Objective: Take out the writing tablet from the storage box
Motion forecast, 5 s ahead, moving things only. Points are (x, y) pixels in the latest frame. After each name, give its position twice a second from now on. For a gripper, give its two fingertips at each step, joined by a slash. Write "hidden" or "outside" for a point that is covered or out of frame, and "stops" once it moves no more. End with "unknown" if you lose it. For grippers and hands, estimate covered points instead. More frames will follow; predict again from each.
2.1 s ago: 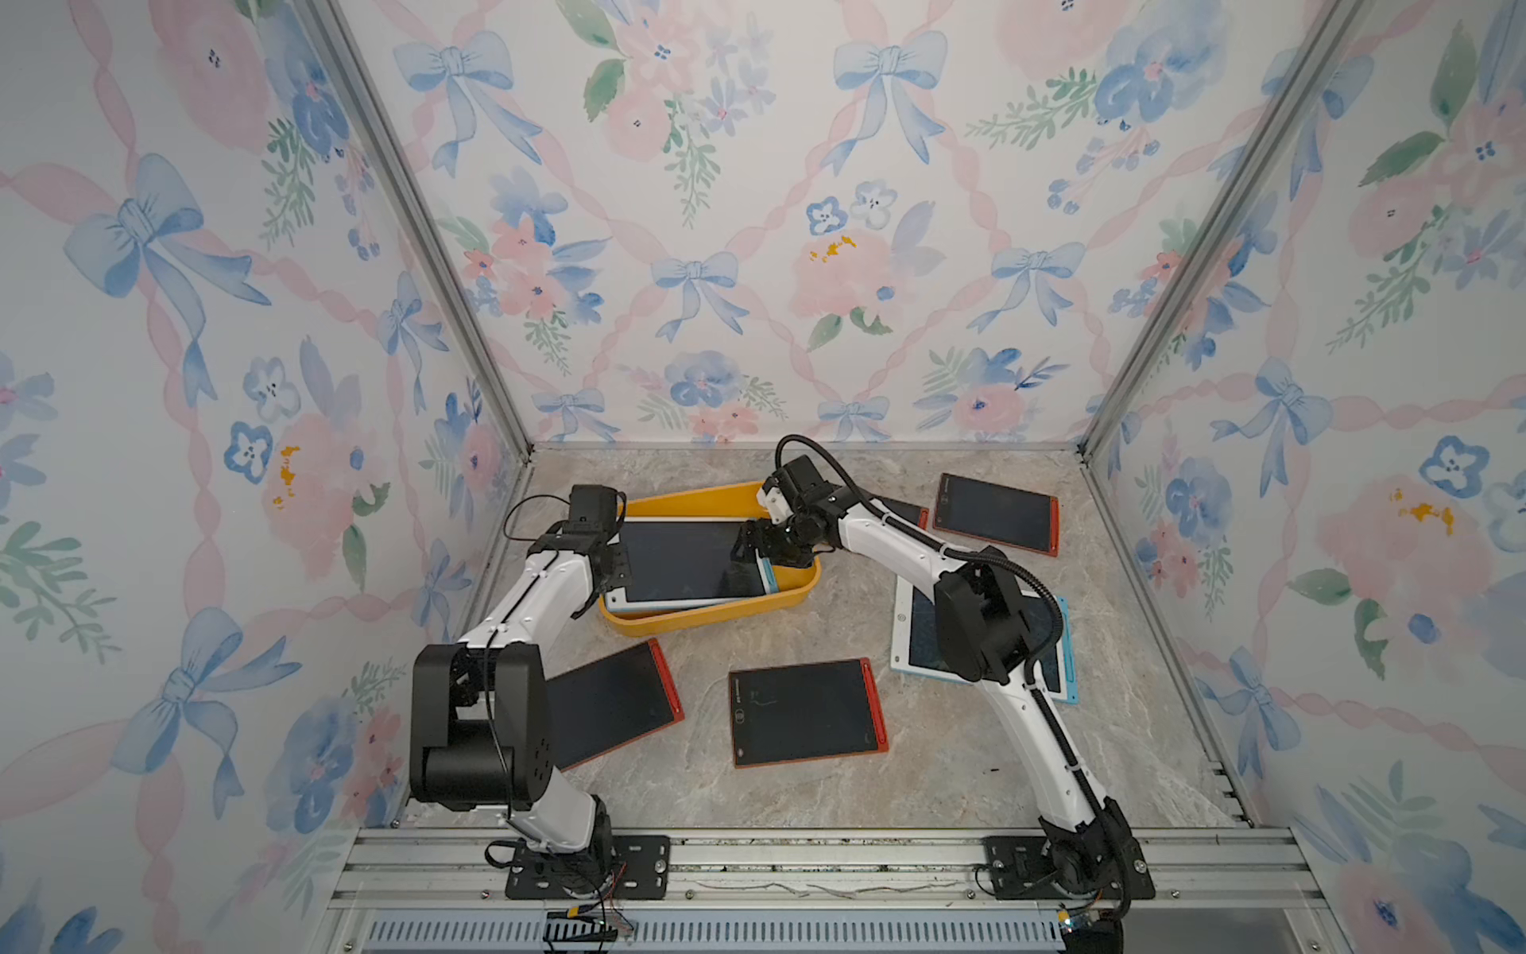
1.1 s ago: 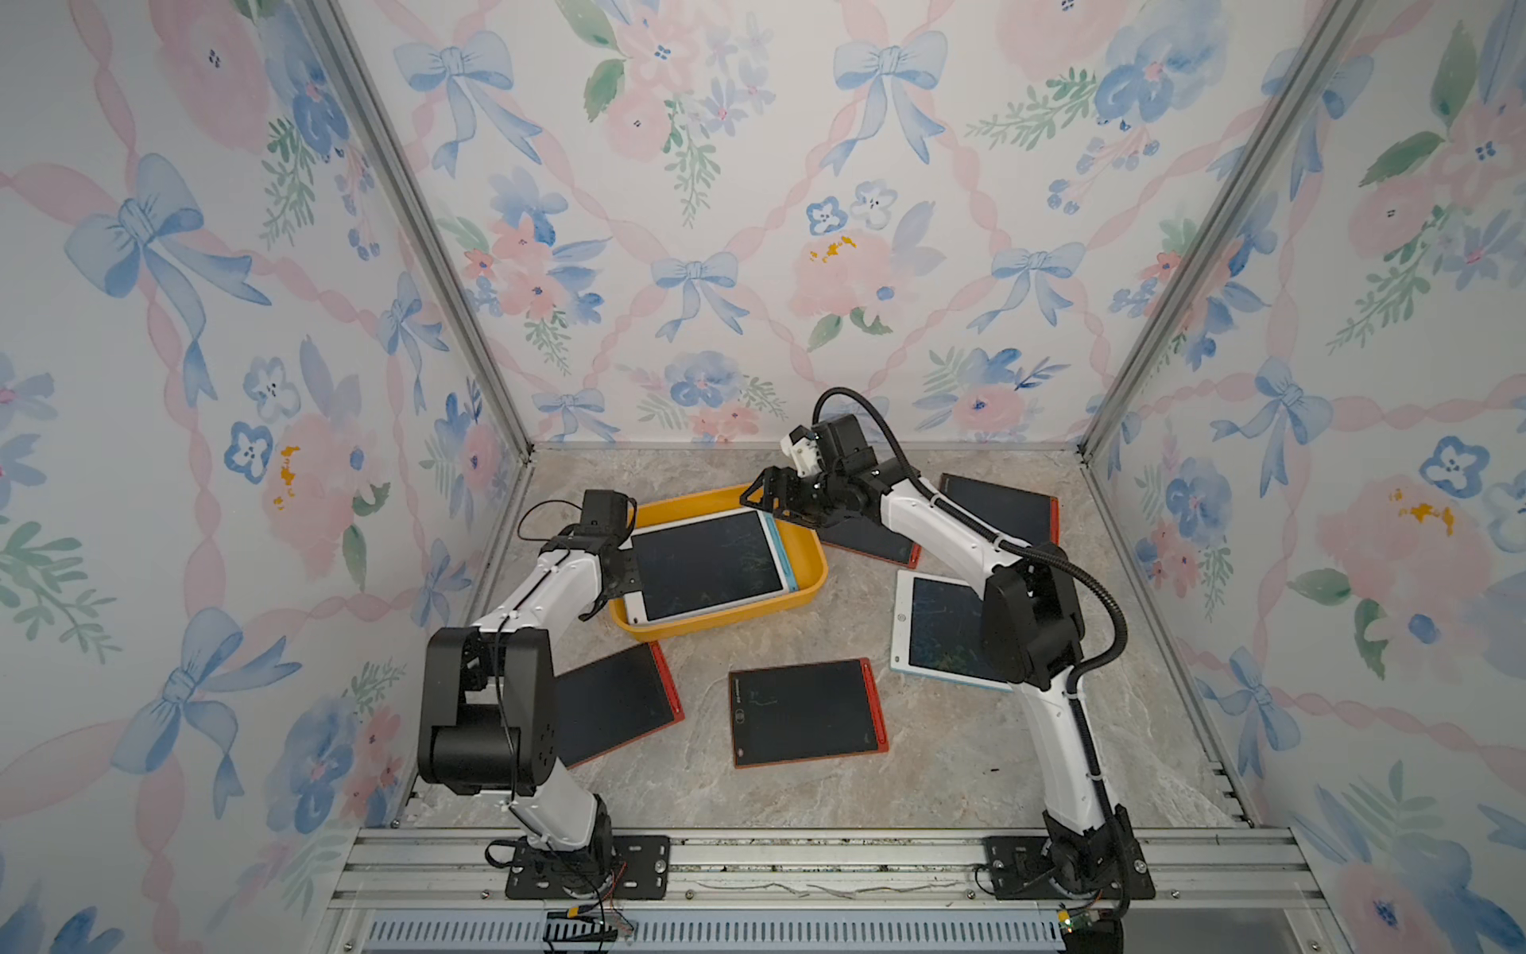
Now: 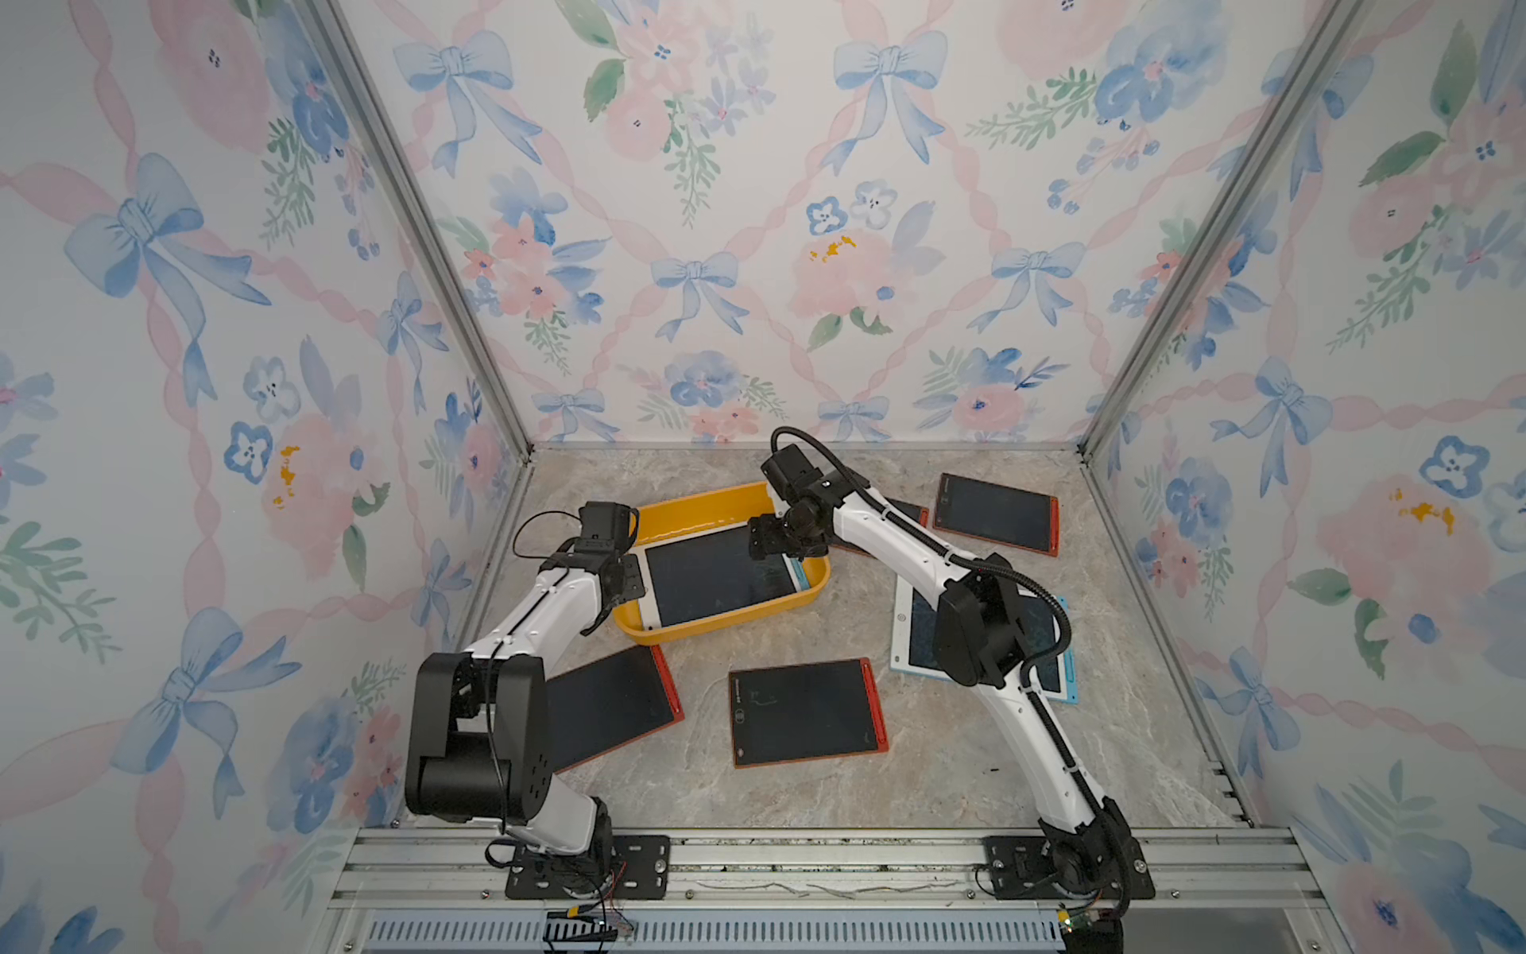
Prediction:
white tablet with blue edge: (722, 572) (722, 568) (721, 564) (718, 562) (715, 560) (713, 558) (708, 556) (709, 553) (712, 551) (713, 543) (721, 539)
robot's right gripper: (751, 551)/(794, 548) (754, 550)/(796, 548) (756, 549)/(798, 547) (756, 545)/(800, 542) (747, 545)/(791, 536) (747, 558)/(790, 550) (739, 555)/(779, 555) (749, 529)/(784, 538) (751, 517)/(784, 530) (754, 502)/(782, 516) (748, 515)/(768, 530)

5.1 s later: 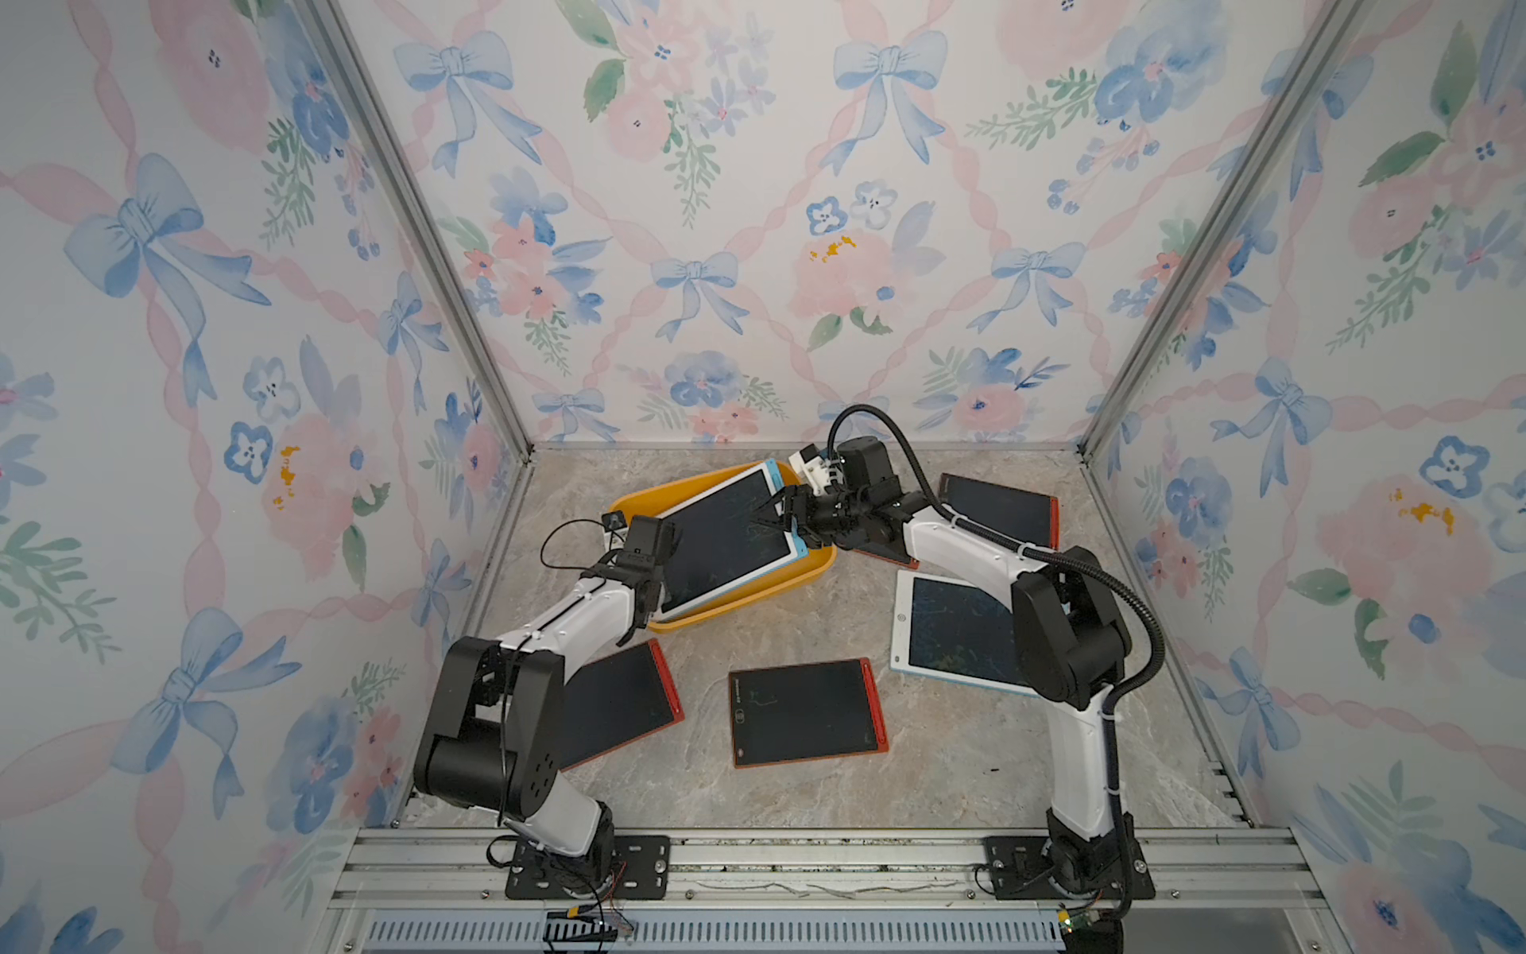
white tablet with blue edge: (722, 539) (716, 534) (712, 529) (724, 512) (750, 489) (792, 491) (833, 493) (866, 495) (885, 501) (877, 547) (850, 575)
yellow storage box: (718, 546) (710, 544) (698, 543) (691, 540) (680, 536) (668, 535) (656, 533) (647, 532) stops
robot's left gripper: (623, 588)/(627, 587) (609, 588)/(613, 587) (596, 582)/(600, 581) (593, 577)/(597, 576) (581, 569)/(585, 568) (567, 565)/(571, 563) (553, 568)/(558, 567) (527, 590)/(556, 587) (495, 538)/(549, 527) (553, 516)/(616, 504) (602, 523)/(663, 513)
robot's right gripper: (750, 517)/(767, 529) (753, 526)/(759, 528) (754, 520)/(755, 521) (770, 502)/(771, 503) (802, 478)/(803, 480) (870, 464)/(871, 466) (905, 485)/(907, 487) (920, 497)/(921, 499) (940, 507)/(941, 509) (934, 554)/(935, 556) (901, 585)/(903, 588)

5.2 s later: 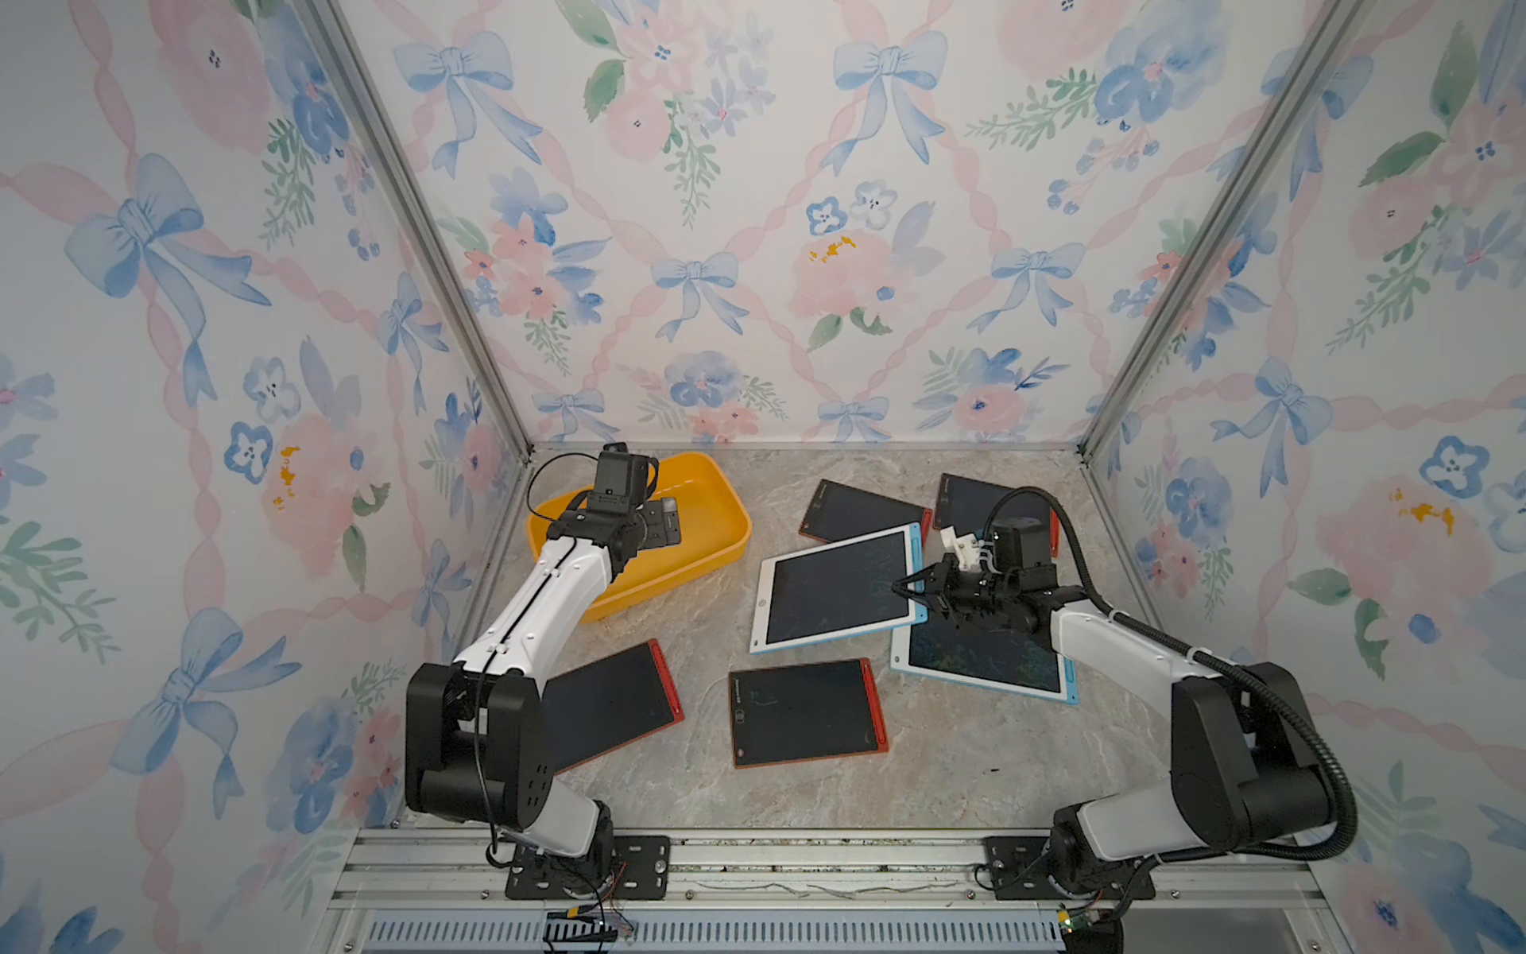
white tablet with blue edge: (839, 587) (819, 585) (810, 584) (810, 594) (807, 607) stops
robot's left gripper: (604, 528)/(664, 519) (596, 588)/(657, 571) (599, 600)/(659, 583) (601, 594)/(660, 577) (607, 594)/(666, 579) (612, 596)/(670, 581) (615, 597)/(674, 583) (619, 608)/(678, 594) (647, 636)/(707, 622) (668, 643)/(729, 629) (673, 653)/(733, 640)
robot's right gripper: (893, 587)/(894, 589) (875, 586)/(876, 588) (862, 589)/(864, 591) (865, 601)/(871, 608) (870, 620)/(884, 631) (866, 624)/(887, 636) (870, 631)/(893, 643) (883, 636)/(907, 646) (868, 638)/(895, 643) (857, 707)/(887, 706) (858, 717)/(889, 714)

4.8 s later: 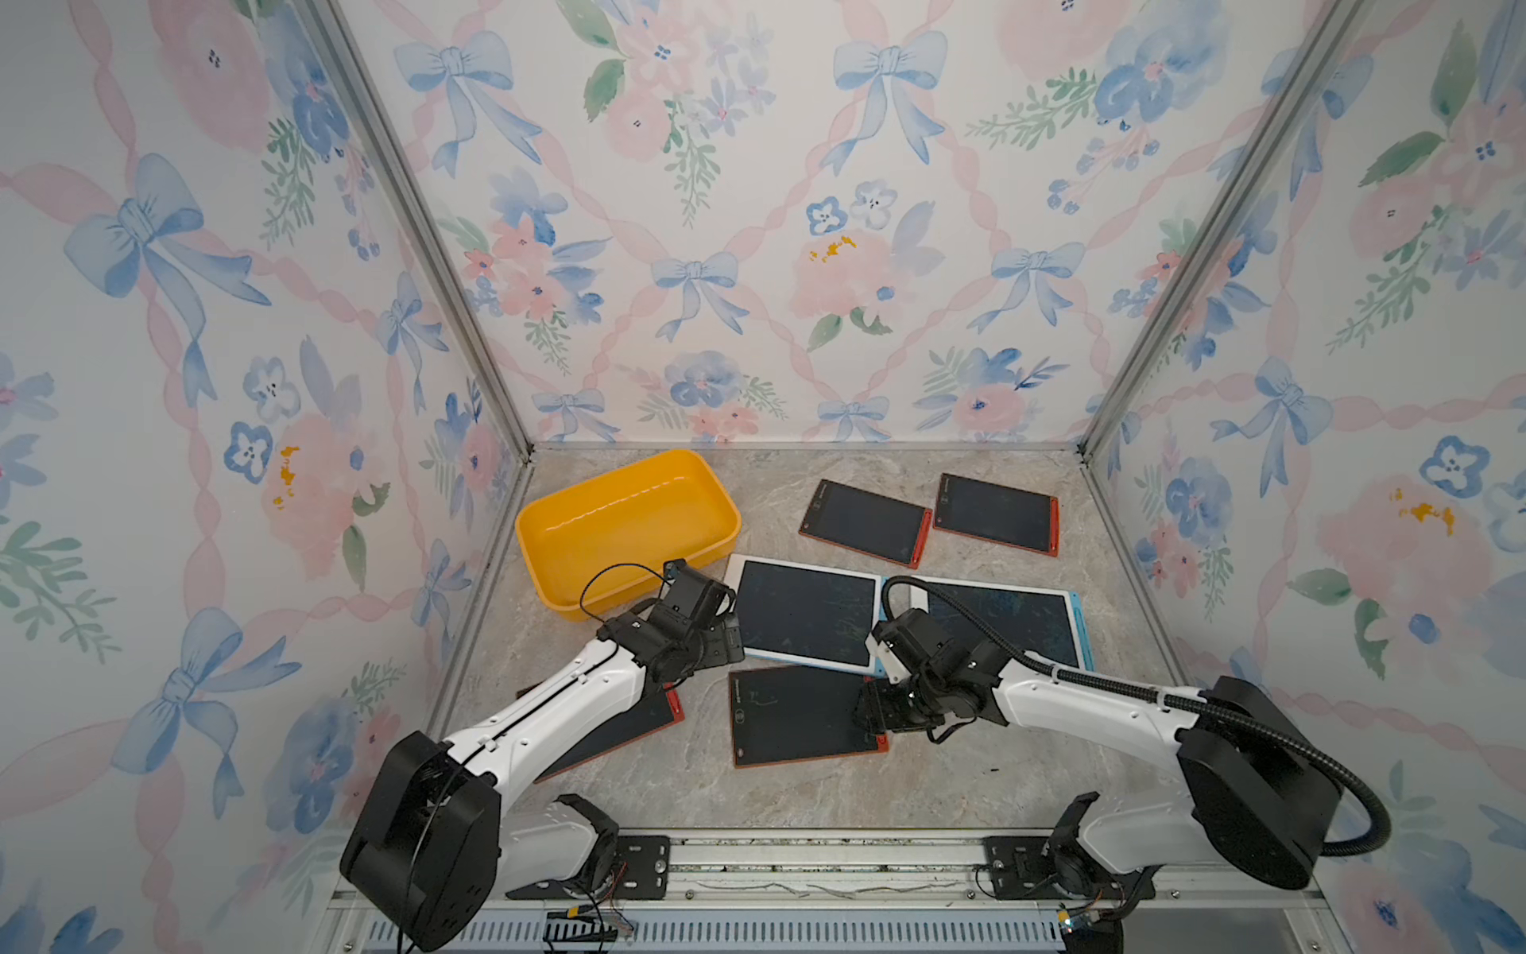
robot's left gripper: (671, 649)/(731, 636) (675, 654)/(735, 641) (677, 653)/(736, 641) (677, 655)/(737, 643) (678, 653)/(737, 642) (666, 634)/(725, 622) (666, 633)/(724, 622) (660, 624)/(718, 613) (622, 562)/(683, 548) (566, 568)/(627, 550) (566, 575)/(626, 568)
robot's right gripper: (854, 720)/(884, 718) (862, 717)/(894, 714) (849, 727)/(880, 723) (824, 750)/(855, 745) (833, 693)/(865, 693) (841, 685)/(872, 688) (832, 676)/(862, 680) (833, 653)/(863, 658) (913, 553)/(962, 568) (1004, 537)/(1060, 559) (1014, 541)/(1072, 556)

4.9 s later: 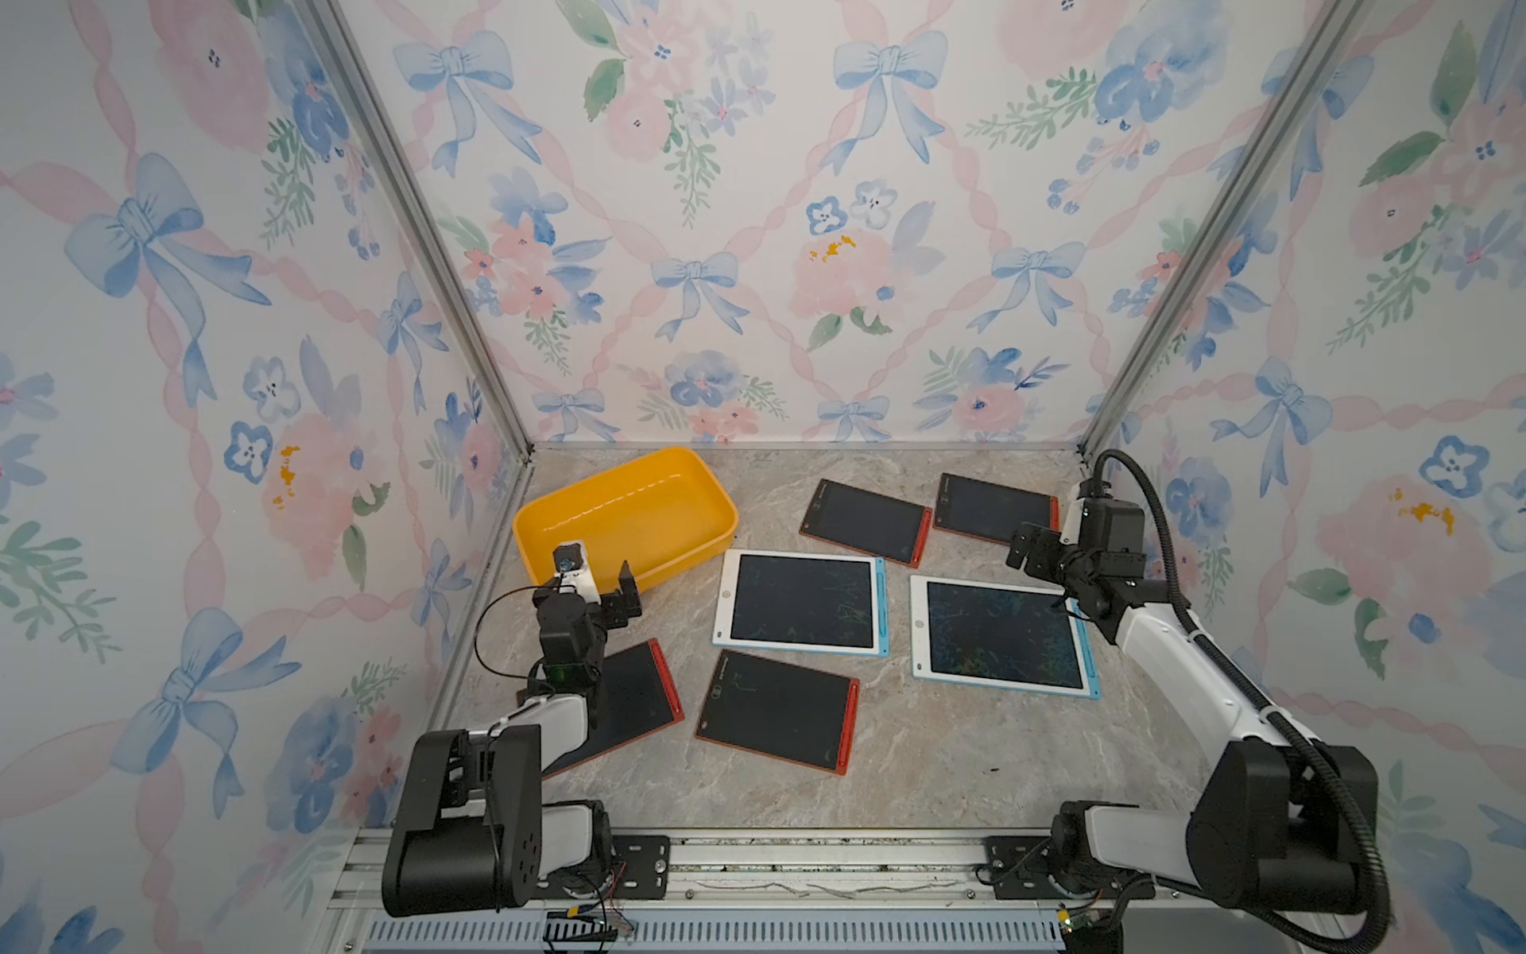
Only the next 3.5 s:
robot's left gripper: (565, 574)/(626, 566) (584, 572)/(642, 570) (611, 567)/(668, 572) (605, 574)/(664, 577) stops
robot's right gripper: (1015, 537)/(1074, 554) (1007, 563)/(1066, 570) (993, 564)/(1052, 565) (988, 586)/(1047, 586) stops

